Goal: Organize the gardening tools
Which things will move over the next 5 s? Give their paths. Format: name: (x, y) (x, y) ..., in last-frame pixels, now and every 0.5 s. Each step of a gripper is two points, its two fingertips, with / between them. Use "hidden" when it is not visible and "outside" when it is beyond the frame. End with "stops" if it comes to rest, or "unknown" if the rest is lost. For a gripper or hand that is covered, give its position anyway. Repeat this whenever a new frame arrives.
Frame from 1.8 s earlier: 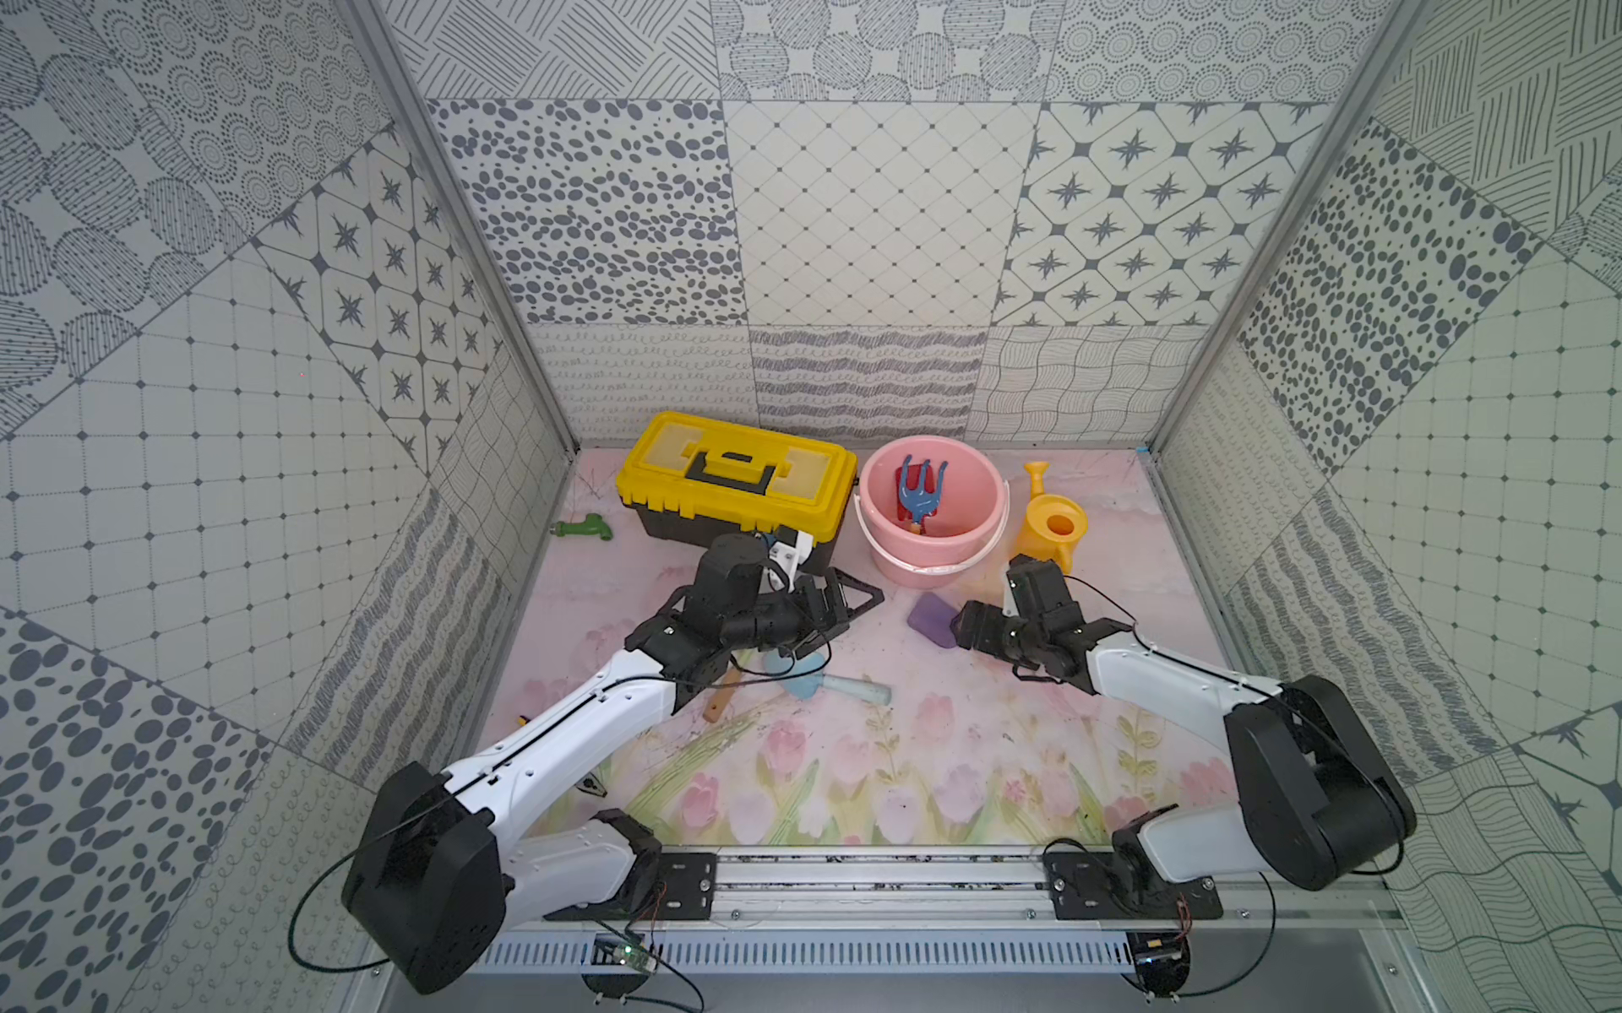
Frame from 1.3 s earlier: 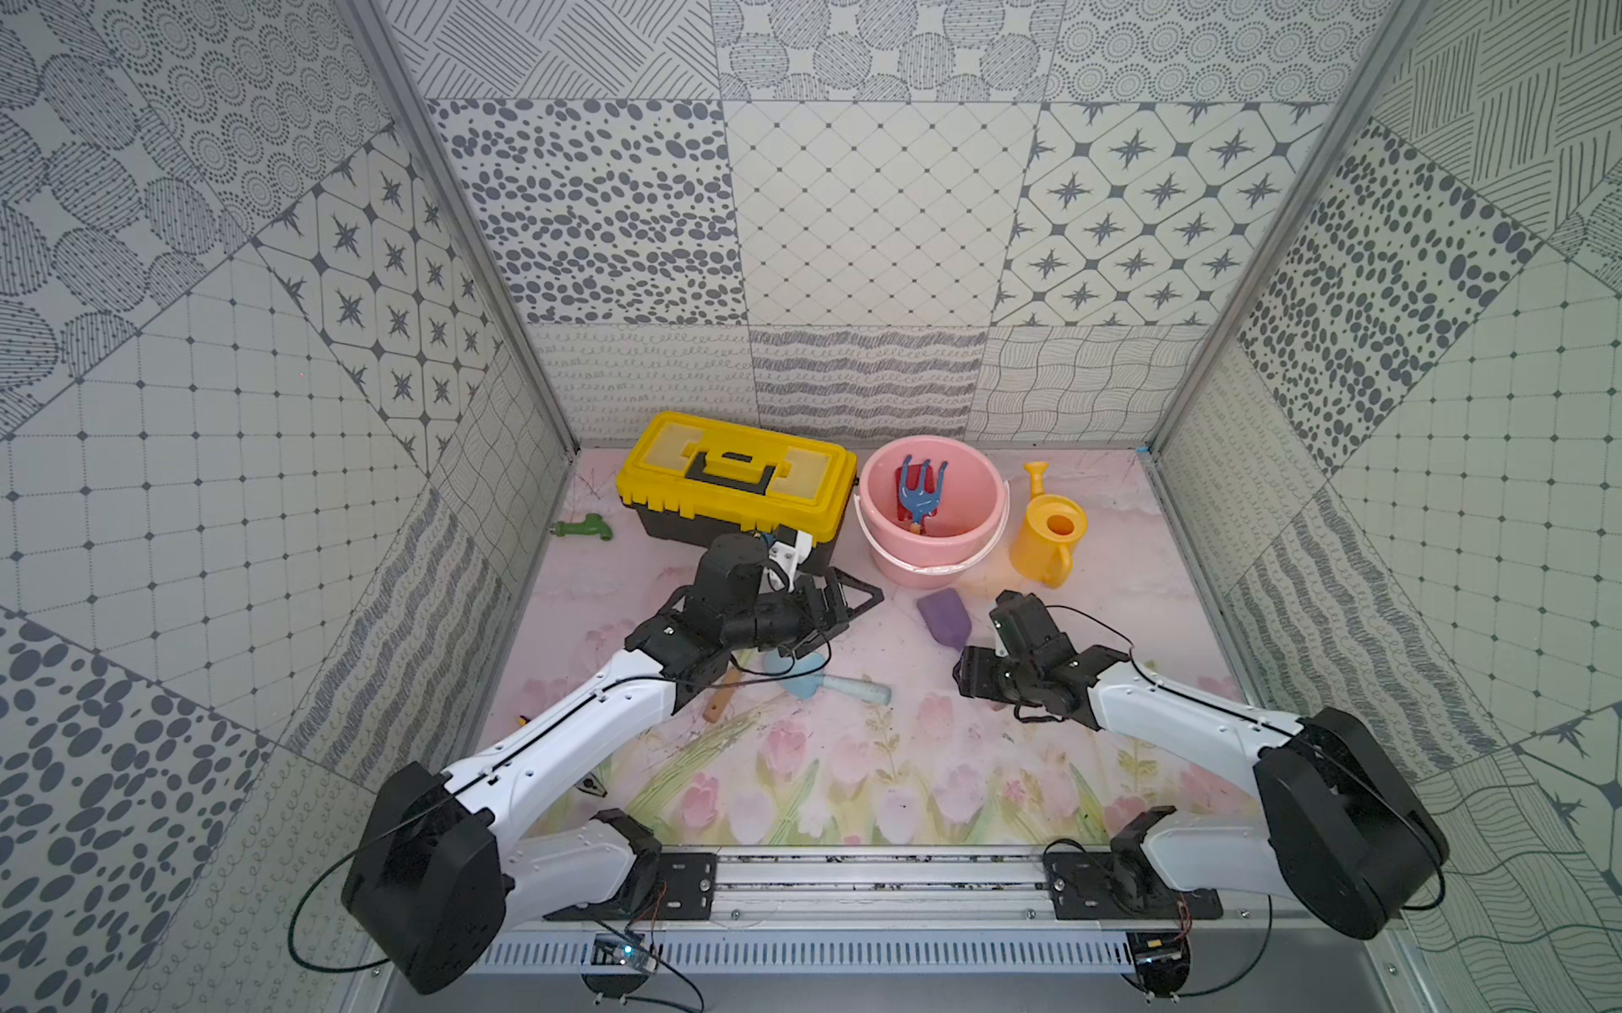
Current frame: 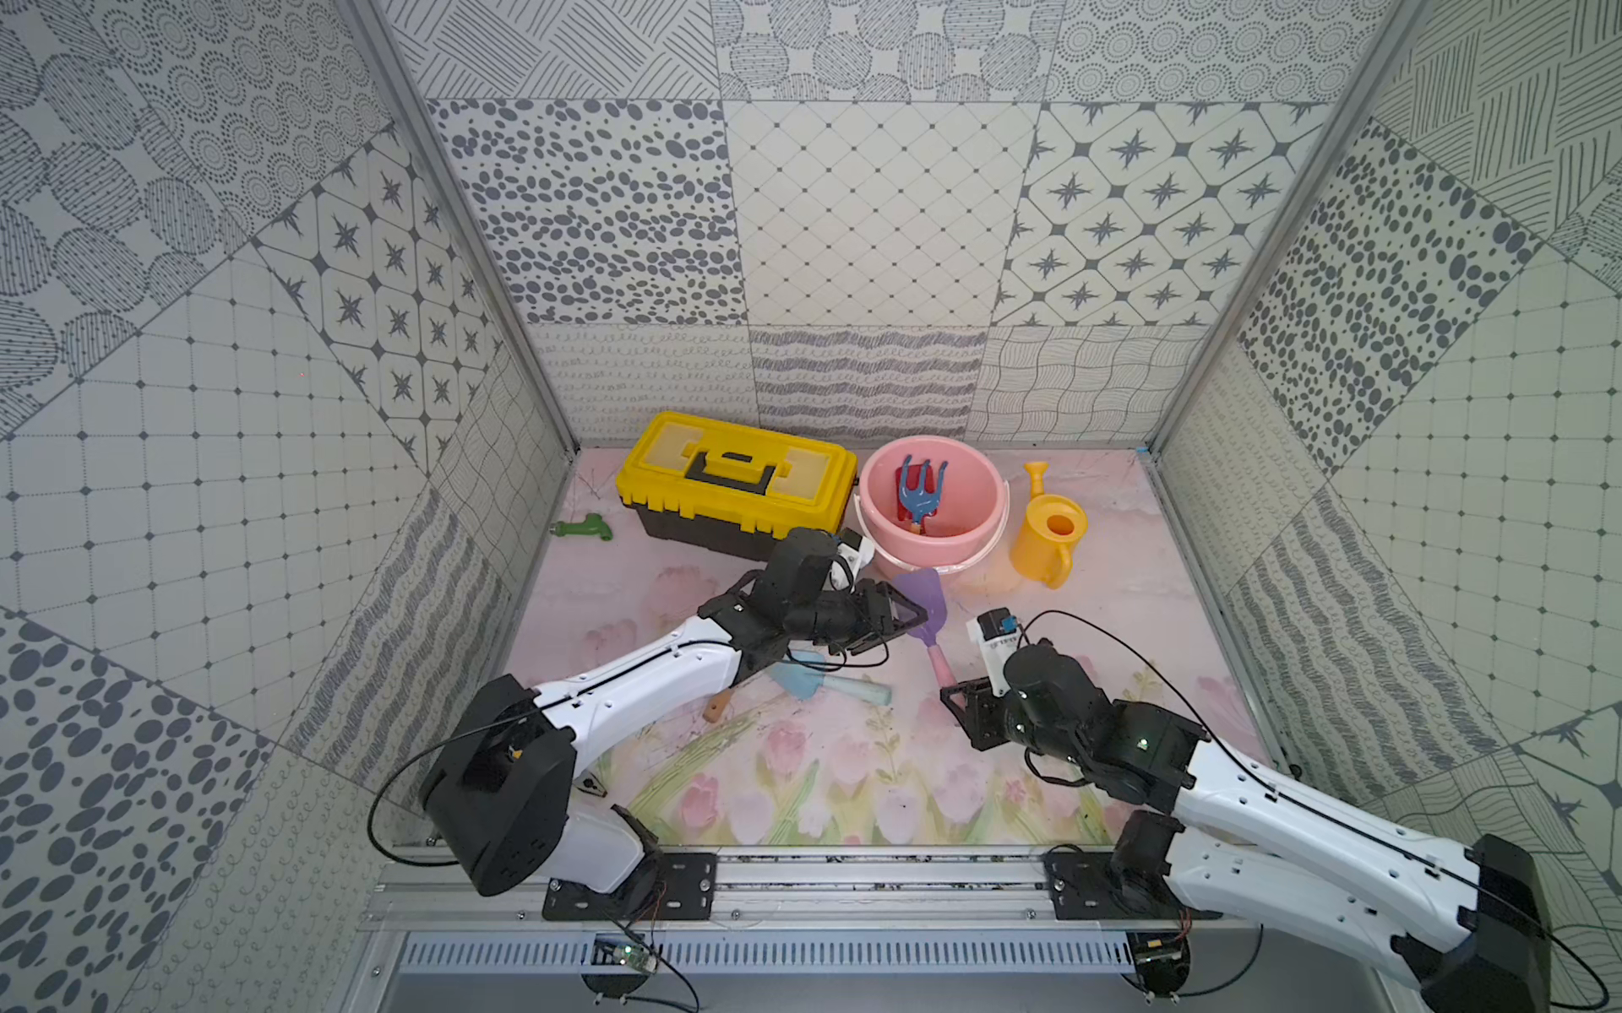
purple shovel with pink handle: (930, 623) (928, 626) (928, 623) (923, 624) (920, 620) (950, 517) (961, 425) (953, 450) (946, 474) (940, 494) (940, 494)
robot's left gripper: (907, 620)/(927, 612) (897, 608)/(918, 602) (886, 609)/(908, 603) (899, 611)/(901, 610) (901, 603)/(903, 602) (919, 493)/(921, 493) (938, 398)/(941, 399) (929, 436)/(932, 438) (898, 441)/(929, 458) (843, 531)/(893, 540) (753, 610)/(806, 603)
robot's right gripper: (941, 695)/(956, 691) (941, 696)/(955, 692) (942, 693)/(957, 688) (937, 699)/(951, 694) (930, 688)/(983, 671) (980, 669)/(1038, 658) (990, 667)/(1048, 659) (987, 667)/(1047, 660) (986, 667)/(1046, 660) (950, 684)/(1006, 669) (843, 685)/(895, 654)

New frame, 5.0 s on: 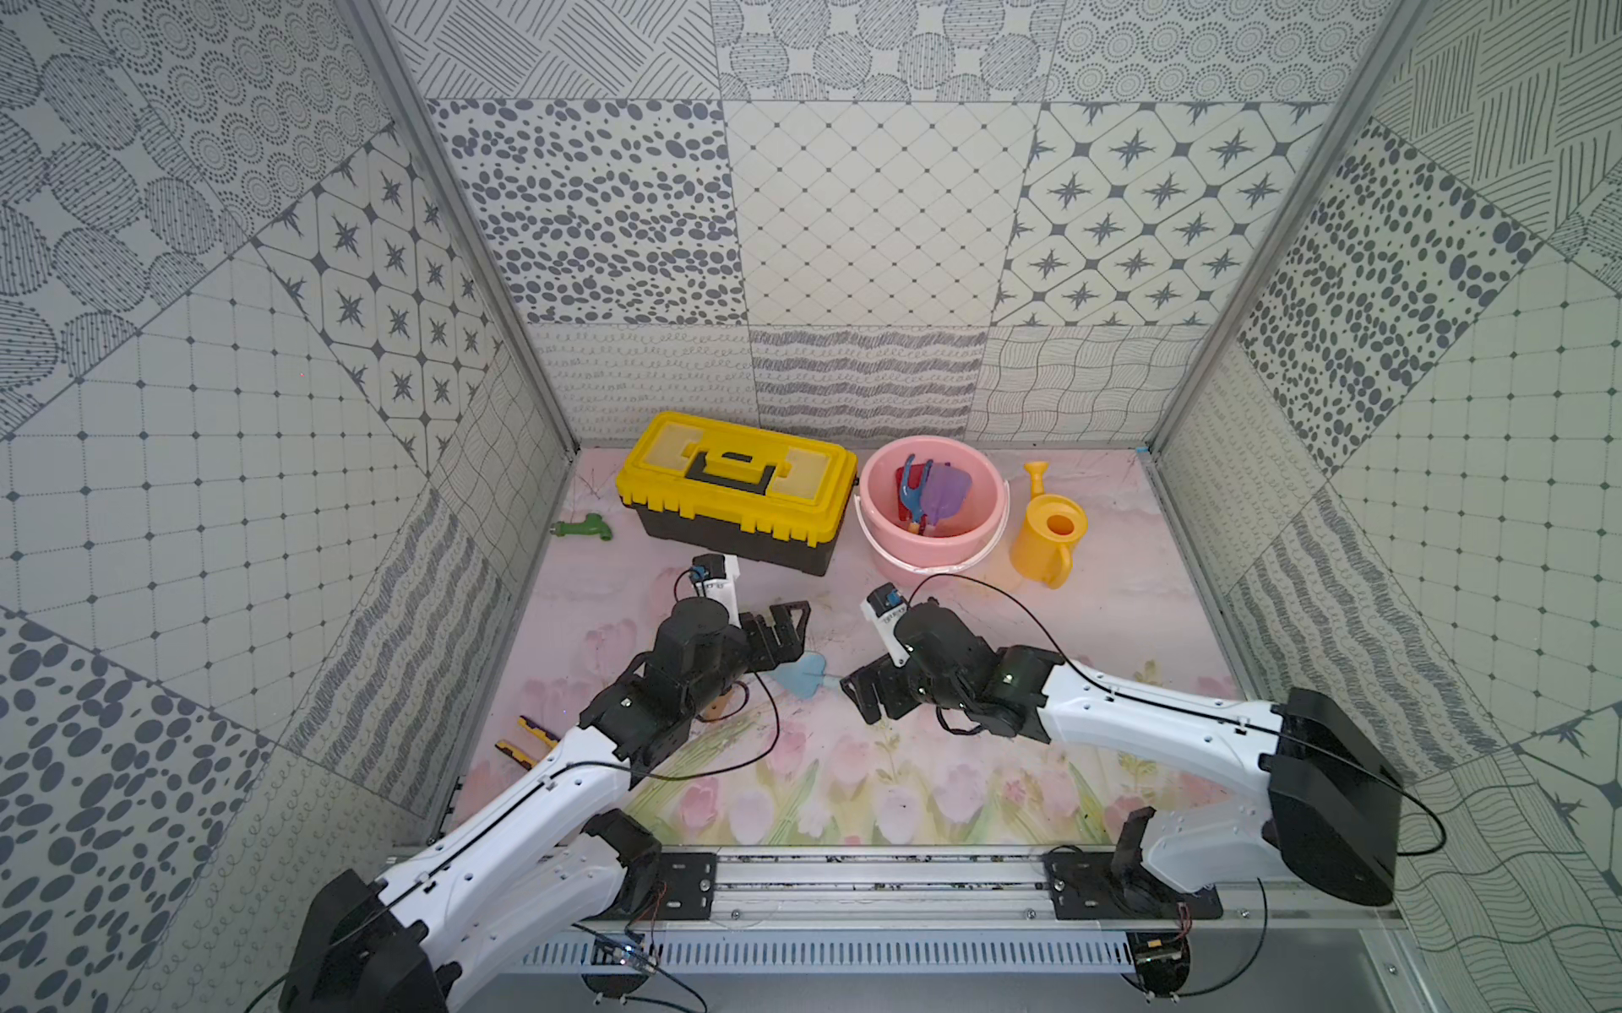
light blue trowel: (819, 676) (819, 676) (831, 662) (842, 647) (844, 631) (842, 618) (872, 580) (933, 500) (958, 456) (941, 489) (934, 498)
robot's left gripper: (753, 610)/(806, 603) (726, 622)/(779, 605) (721, 623)/(774, 604) (754, 627)/(791, 616) (810, 630)/(827, 625) (815, 624)/(816, 623) (840, 571)/(841, 571) (928, 434)/(930, 434) (938, 426)/(940, 427) (906, 433)/(951, 468) (839, 494)/(894, 507)
robot's right gripper: (843, 685)/(895, 654) (838, 695)/(876, 673) (843, 707)/(856, 698) (860, 681)/(874, 671) (859, 677)/(873, 668) (852, 682)/(870, 667) (912, 635)/(969, 608) (968, 614)/(1032, 603) (970, 616)/(1036, 607) (974, 612)/(1041, 606) (921, 636)/(981, 618)

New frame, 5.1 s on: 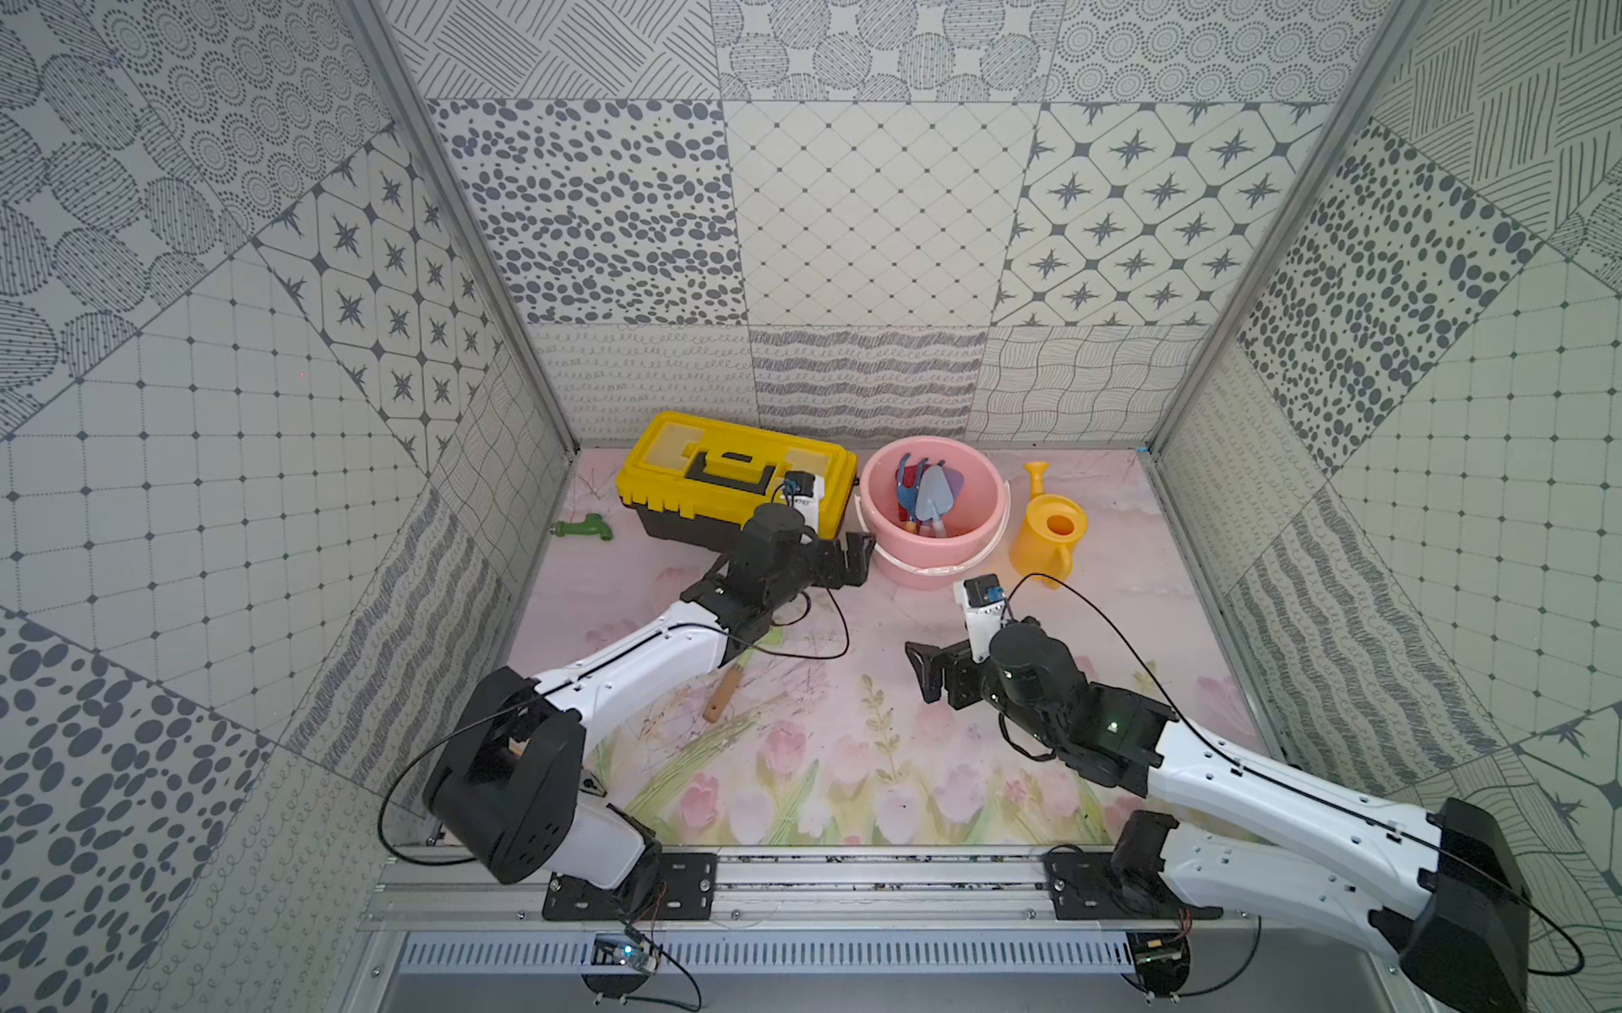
green rake with wooden handle: (740, 666) (740, 666) (740, 666) (741, 665) (755, 663) (790, 670) (826, 678) (854, 684) (862, 671) (869, 671) (893, 640)
robot's left gripper: (817, 525)/(873, 532) (741, 645)/(797, 636) (733, 666)/(776, 652) (745, 694)/(769, 685) (766, 691)/(780, 686) (802, 691)/(817, 689) (836, 722)/(849, 727) (844, 719)/(858, 724) (851, 706)/(865, 711) (861, 706)/(874, 711) (867, 696)/(881, 701)
robot's right gripper: (908, 645)/(967, 625) (896, 654)/(953, 632) (896, 653)/(953, 630) (895, 653)/(952, 631) (897, 652)/(954, 630) (907, 639)/(965, 619) (909, 620)/(936, 618) (878, 636)/(898, 636) (890, 652)/(912, 651) (874, 643)/(891, 642) (873, 628)/(875, 628)

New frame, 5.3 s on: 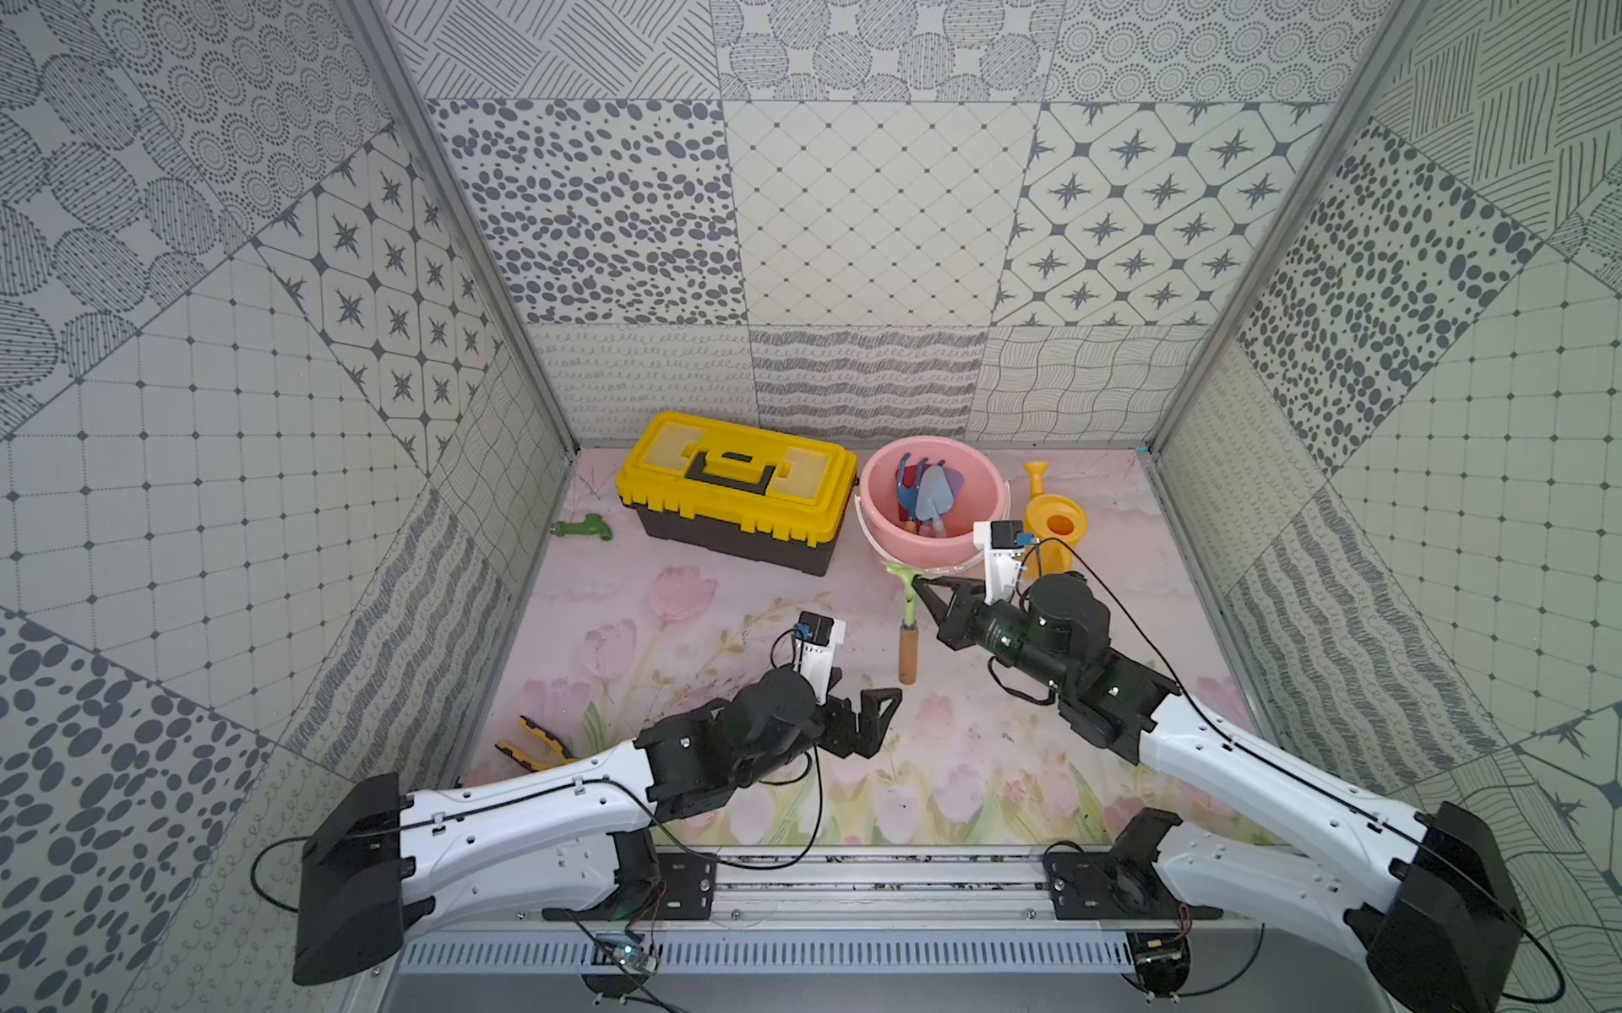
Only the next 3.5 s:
green rake with wooden handle: (907, 620) (968, 456) (944, 464) (914, 500) (907, 512) stops
robot's left gripper: (846, 666)/(901, 689) (837, 671)/(895, 692) (836, 674)/(895, 695) (836, 674)/(895, 696) (814, 659)/(875, 677) (744, 613)/(810, 607) (654, 587)/(716, 575) (654, 598)/(713, 594)
robot's right gripper: (914, 580)/(917, 580) (971, 431)/(975, 431) (944, 426)/(947, 426) (919, 457)/(954, 460) (983, 479)/(1037, 487) (1029, 550)/(1095, 554) (1042, 574)/(1106, 579) (1040, 576)/(1102, 580)

